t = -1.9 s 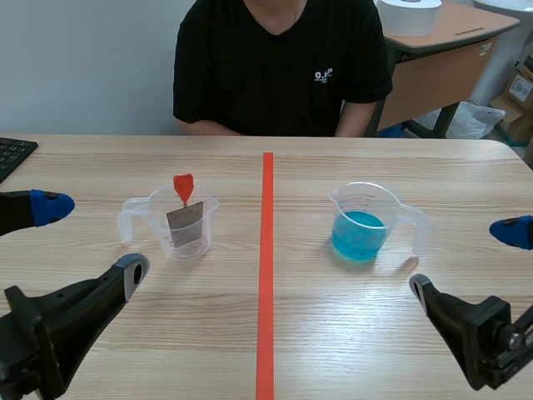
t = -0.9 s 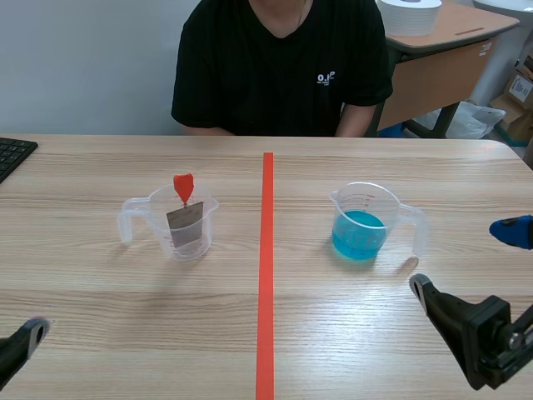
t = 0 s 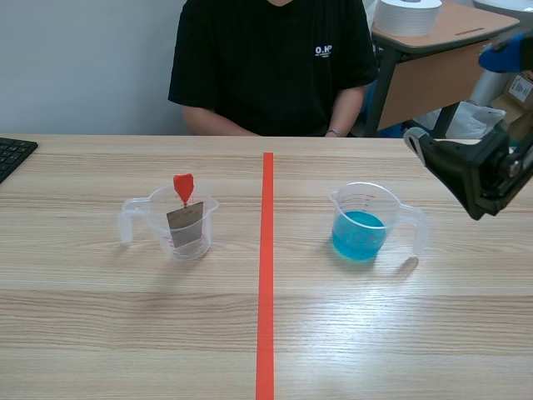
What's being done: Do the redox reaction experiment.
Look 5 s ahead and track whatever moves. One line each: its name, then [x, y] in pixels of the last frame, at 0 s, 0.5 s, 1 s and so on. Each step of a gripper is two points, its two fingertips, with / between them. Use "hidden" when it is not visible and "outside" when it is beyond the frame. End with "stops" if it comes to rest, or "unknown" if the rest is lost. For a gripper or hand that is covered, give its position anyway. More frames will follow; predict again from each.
metal plate with red tab: [185, 217] [185, 217] [185, 217] [185, 217] [188, 213] [189, 204] [187, 186] [200, 148] [224, 100] [338, 90] [390, 110]
robot's right gripper: [398, 147]/[462, 72] [314, 205]/[345, 127] [241, 222]/[267, 147] [177, 224]/[195, 147] [174, 201]/[185, 155] [180, 173]/[181, 171] [171, 133]/[172, 131] [188, 94]/[189, 92] [221, 16]/[222, 14] [350, 5]/[351, 2] [405, 32]/[406, 30]

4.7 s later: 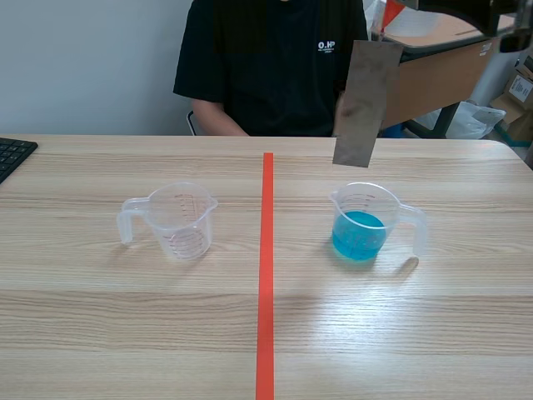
metal plate with red tab: [368, 92] [404, 122] [399, 117] [396, 113] [394, 111] stops
robot's left gripper: outside outside outside outside [2, 277]/[2, 277] [157, 190]/[157, 190] [257, 158]/[257, 158] [304, 166]/[304, 166] [332, 158]/[332, 158] [325, 167]/[325, 167] [326, 166]/[326, 166]
robot's right gripper: [384, 4]/[385, 2] [420, 46]/[421, 45] [416, 41]/[417, 39] [416, 39]/[417, 37] [415, 36]/[416, 35] stops

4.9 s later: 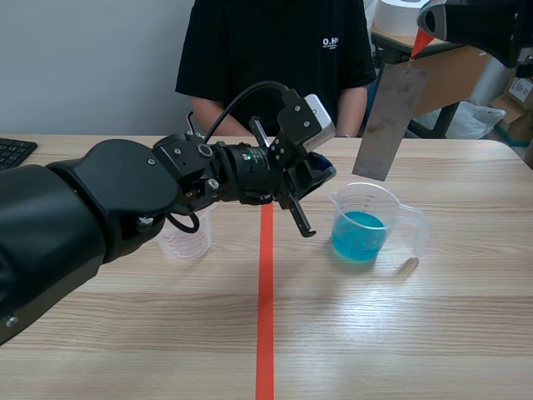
metal plate with red tab: [391, 109] [391, 109] [391, 109] [391, 109] [391, 118] [387, 139] [379, 166] [376, 190] stops
robot's left gripper: [326, 166]/[326, 166] [326, 166]/[326, 166] [275, 162]/[275, 162] [152, 191]/[152, 191] outside outside outside stops
robot's right gripper: [414, 34]/[415, 32] [414, 34]/[415, 32] [414, 34]/[415, 32] [414, 33]/[415, 32] [414, 34]/[415, 32] [399, 75]/[400, 73] [380, 113]/[381, 112] [380, 149]/[380, 147] stops

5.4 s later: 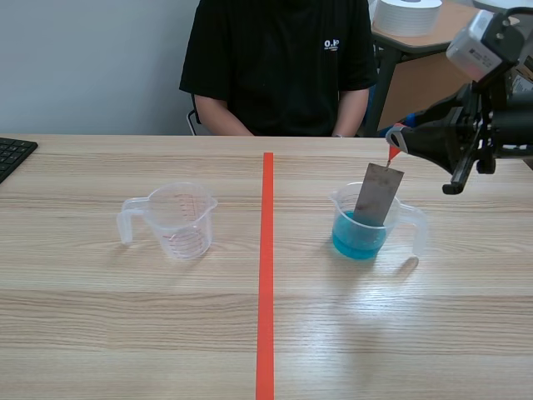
metal plate with red tab: [378, 188] [393, 163] [395, 140] [396, 118] [398, 107] stops
robot's left gripper: outside outside outside outside outside outside [27, 267]/[27, 267] [169, 181]/[169, 181] [241, 164]/[241, 164] [287, 168]/[287, 168] [317, 166]/[317, 166]
robot's right gripper: [383, 146]/[384, 145] [408, 104]/[409, 102] [408, 65]/[409, 63] [411, 48]/[412, 46] [421, 25]/[421, 23] stops

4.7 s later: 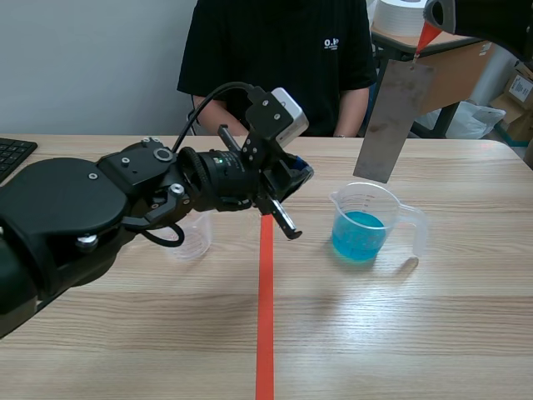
metal plate with red tab: [396, 108] [396, 108] [396, 108] [396, 108] [396, 109] [396, 109] [393, 125] [388, 152] [380, 184] stops
robot's left gripper: [302, 168]/[302, 168] [329, 166]/[329, 166] [328, 167]/[328, 167] [328, 167]/[328, 167] [328, 167]/[328, 167] [271, 171]/[271, 171] [126, 235]/[126, 235] outside outside outside outside
robot's right gripper: [421, 27]/[421, 25] [421, 27]/[421, 25] [421, 27]/[421, 25] [421, 27]/[421, 25] [421, 27]/[421, 25] [420, 27]/[421, 26] [412, 53]/[413, 51] [398, 95]/[399, 94] [384, 138]/[385, 137] [379, 148]/[380, 146] [379, 149]/[380, 148]

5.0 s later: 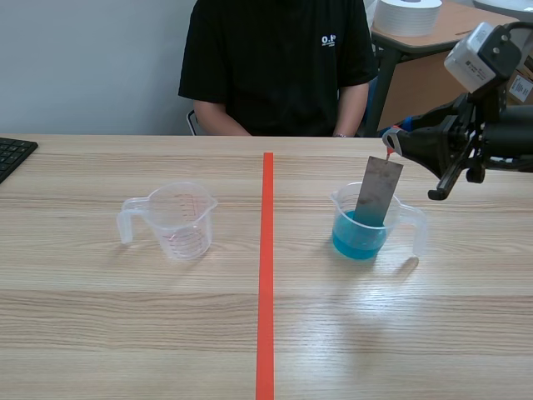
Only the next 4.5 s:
metal plate with red tab: [378, 186] [378, 186] [379, 184] [379, 181] [377, 161] [390, 128] [391, 108] [391, 103] stops
robot's left gripper: outside outside outside outside outside outside outside outside [53, 225]/[53, 225] [201, 164]/[201, 164]
robot's right gripper: [379, 149]/[380, 148] [379, 149]/[380, 148] [379, 150]/[380, 148] [380, 147]/[381, 145] [389, 102]/[390, 100] [409, 53]/[410, 51] [416, 15]/[417, 13] stops

